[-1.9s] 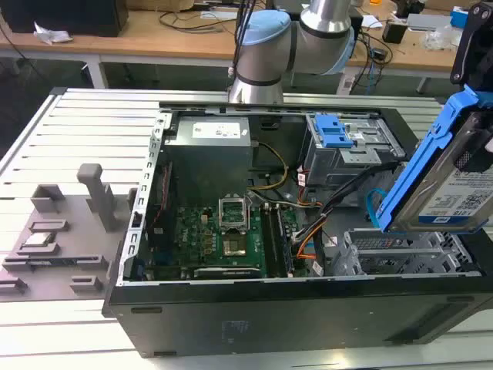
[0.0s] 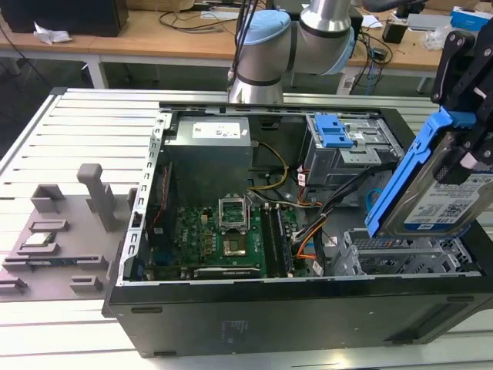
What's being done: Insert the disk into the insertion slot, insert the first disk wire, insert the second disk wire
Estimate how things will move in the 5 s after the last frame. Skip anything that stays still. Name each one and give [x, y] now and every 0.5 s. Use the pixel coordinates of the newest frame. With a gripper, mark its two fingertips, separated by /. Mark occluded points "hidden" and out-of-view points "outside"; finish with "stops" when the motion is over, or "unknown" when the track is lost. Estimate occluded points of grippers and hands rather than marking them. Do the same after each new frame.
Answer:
hard disk in blue caddy: [441, 179] [435, 184] [429, 190] [423, 196] [418, 201] [413, 208] [409, 214] [404, 221] [394, 239] [385, 256] [381, 263]
black two-finger gripper: [448, 183]/[445, 173] [440, 187]/[438, 178] [433, 192]/[431, 183] [426, 197]/[424, 188] [420, 202]/[418, 194] [415, 209]/[413, 200] [410, 216]/[408, 206] [405, 223]/[402, 214] [402, 227]/[398, 213] [401, 229]/[395, 212] [398, 223]/[395, 215]

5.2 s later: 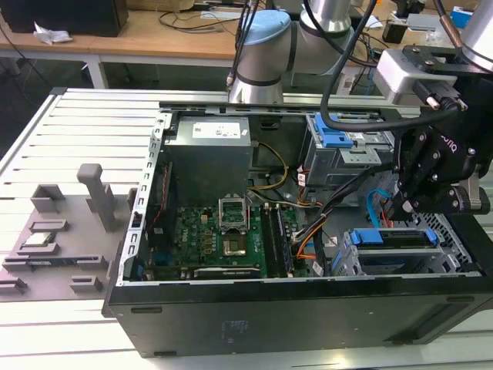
black two-finger gripper: [397, 220]/[395, 217] [397, 220]/[395, 217] [408, 219]/[406, 215] [414, 213]/[413, 209] [411, 201]/[408, 196] [409, 201]/[406, 195] [407, 205]/[403, 196] [406, 208]/[401, 197] [404, 210]/[399, 200] [402, 210]/[400, 204] [402, 211]/[400, 206]

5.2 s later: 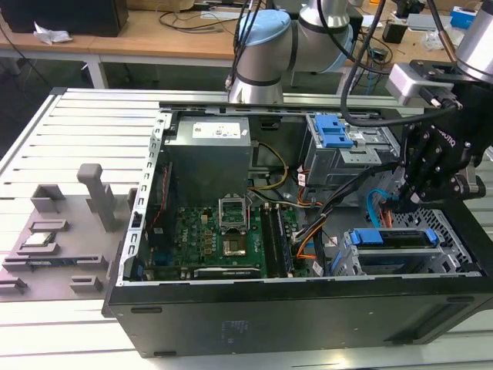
red and orange disk power wire: [389, 214] [396, 217] [401, 219] stops
black two-finger gripper: [401, 212]/[400, 207] [410, 225]/[408, 220] [416, 234]/[413, 229] [415, 235]/[413, 230] [413, 234]/[411, 230] [412, 236]/[410, 231] [412, 238]/[409, 233] [414, 237]/[410, 227] [423, 209]/[421, 203] [426, 204]/[424, 199] [424, 203]/[421, 196]

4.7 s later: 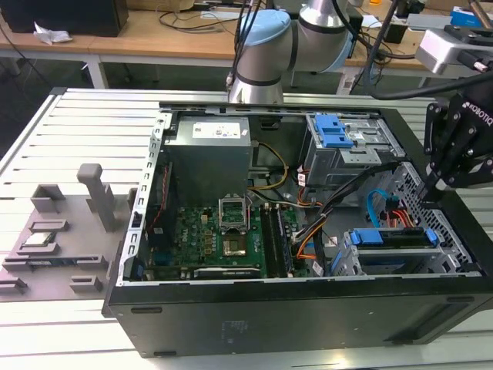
black two-finger gripper: [428, 203]/[425, 197] [422, 203]/[418, 195] [417, 203]/[411, 192] [401, 208]/[396, 196] [393, 210]/[389, 200] [392, 212]/[389, 206] [393, 217]/[391, 212] [395, 223]/[393, 218] [397, 229]/[395, 224] [398, 233]/[396, 228] [397, 234]/[395, 229]

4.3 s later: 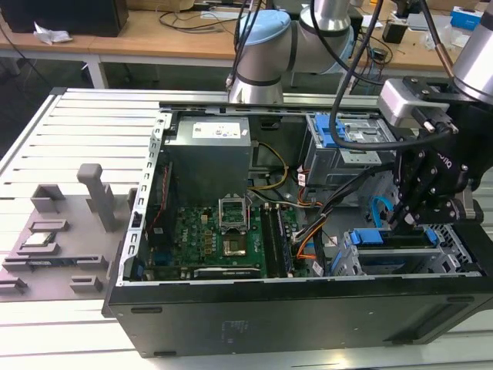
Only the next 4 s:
black two-finger gripper: [398, 233]/[396, 228] [398, 233]/[395, 229] [397, 234]/[395, 229] [396, 235]/[394, 230] [396, 235]/[394, 230] [396, 237]/[393, 231] [404, 227]/[399, 216] [411, 212]/[407, 201] [416, 203]/[411, 193]

